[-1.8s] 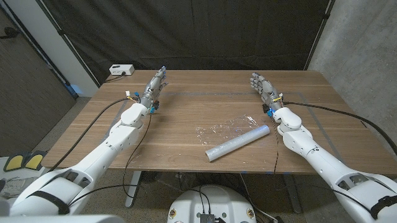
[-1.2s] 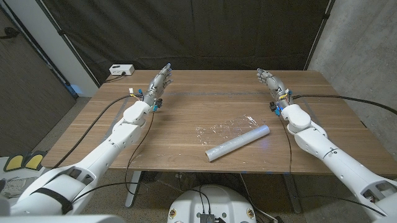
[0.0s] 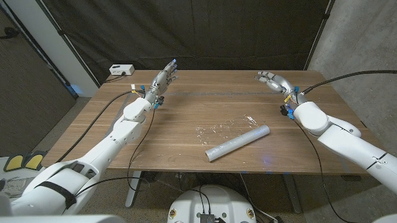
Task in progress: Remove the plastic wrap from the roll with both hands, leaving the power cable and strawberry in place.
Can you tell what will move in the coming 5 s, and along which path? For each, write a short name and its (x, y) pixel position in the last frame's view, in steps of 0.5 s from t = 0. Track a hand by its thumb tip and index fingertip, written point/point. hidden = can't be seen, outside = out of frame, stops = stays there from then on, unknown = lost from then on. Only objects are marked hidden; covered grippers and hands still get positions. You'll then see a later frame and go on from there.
left robot hand: (174, 66)/(174, 60) (177, 64)/(178, 59) (180, 63)/(181, 58) (182, 64)/(183, 58) (184, 64)/(185, 58) (184, 64)/(185, 58) (185, 64)/(186, 59) (186, 64)/(188, 59) stops
right robot hand: (256, 77)/(259, 72) (256, 84)/(259, 77) (257, 90)/(260, 82) (255, 97)/(258, 87) (252, 108)/(253, 94) (251, 116)/(249, 101) (250, 123)/(247, 108) (251, 129)/(245, 113) (253, 135)/(244, 118) (251, 140)/(240, 123) (248, 143)/(237, 128)

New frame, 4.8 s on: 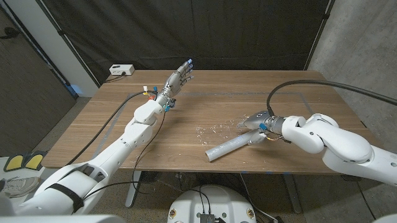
roll of clear plastic wrap: (238, 143) (238, 143) (238, 143) (238, 143) (238, 144) (239, 144) (238, 142) (236, 134) (234, 120) (234, 108) (235, 98)
right robot hand: (249, 143)/(238, 126) (247, 144)/(235, 131) (247, 145)/(234, 134) (246, 145)/(234, 135) (245, 145)/(234, 136) (243, 146)/(234, 137) (240, 146)/(234, 135) (237, 140)/(234, 127) (233, 125)/(236, 114) (232, 114)/(237, 104) (232, 104)/(238, 95)

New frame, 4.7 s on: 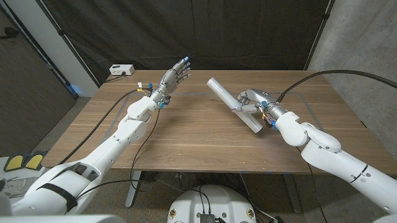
roll of clear plastic wrap: (234, 105) (235, 94) (234, 84) (230, 76) (227, 69) (224, 67) (221, 68) (220, 69) (220, 68) stops
left robot hand: (184, 61)/(187, 58) (187, 61)/(189, 57) (191, 62)/(190, 55) (194, 64)/(190, 54) (197, 63)/(194, 55) (202, 60)/(201, 54) (208, 57)/(208, 53) (209, 58)/(209, 53) (209, 58)/(207, 54) (211, 60)/(210, 54) (215, 61)/(215, 57)
right robot hand: (232, 110)/(238, 100) (232, 100)/(239, 91) (232, 90)/(238, 83) (229, 82)/(235, 75) (228, 77)/(233, 69) (225, 75)/(229, 67) (223, 76)/(226, 68) (222, 76)/(225, 68) (223, 76)/(226, 68) (224, 75)/(226, 67) (226, 73)/(227, 67)

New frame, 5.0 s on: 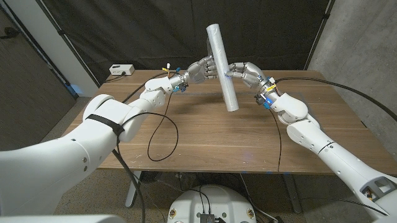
roll of clear plastic wrap: (223, 68) (228, 68) (232, 68) (231, 70) (230, 73) (229, 78) (226, 83) (223, 87) (220, 90) stops
left robot hand: (215, 61)/(215, 56) (219, 64)/(218, 60) (217, 66)/(215, 62) (216, 65)/(214, 60) (216, 66)/(215, 61) (217, 67)/(216, 61) (217, 67)/(217, 61) (217, 66)/(217, 60) (218, 63)/(219, 57) (219, 58)/(220, 52) (221, 55)/(223, 49)
right robot hand: (226, 74)/(227, 67) (230, 70)/(230, 68) (235, 69)/(230, 71) (235, 70)/(227, 72) (234, 69)/(222, 73) (234, 69)/(218, 77) (234, 71)/(218, 84) (233, 72)/(218, 88) (233, 74)/(217, 91) (233, 76)/(216, 93) (234, 77)/(215, 93)

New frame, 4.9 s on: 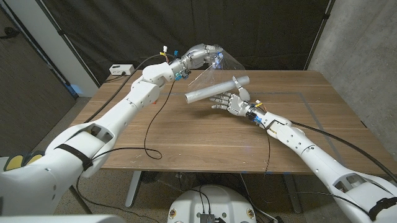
left robot hand: (221, 56)/(223, 50) (222, 51)/(225, 45) (223, 46)/(225, 40) (222, 40)/(223, 34) (220, 36)/(222, 30) (219, 34)/(221, 27) (218, 32)/(220, 25) (220, 32)/(223, 24) (218, 28)/(221, 21) (218, 29)/(220, 24) (220, 32)/(219, 28)

